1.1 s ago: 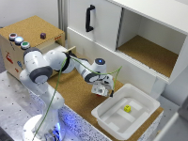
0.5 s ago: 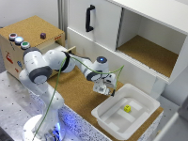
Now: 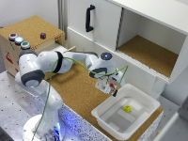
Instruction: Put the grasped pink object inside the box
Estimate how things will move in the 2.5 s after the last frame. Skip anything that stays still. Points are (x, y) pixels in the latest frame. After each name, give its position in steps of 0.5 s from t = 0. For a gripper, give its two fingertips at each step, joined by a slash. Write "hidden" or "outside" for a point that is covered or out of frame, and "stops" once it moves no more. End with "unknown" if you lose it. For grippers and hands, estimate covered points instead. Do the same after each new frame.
pink-red cube: (112, 86) (114, 93) (119, 99) (123, 102) stops
gripper: (115, 84)/(112, 82) (118, 92)/(115, 89) (123, 97)/(120, 95) (128, 100)/(124, 97) (129, 99)/(121, 93) (126, 86)/(117, 81)

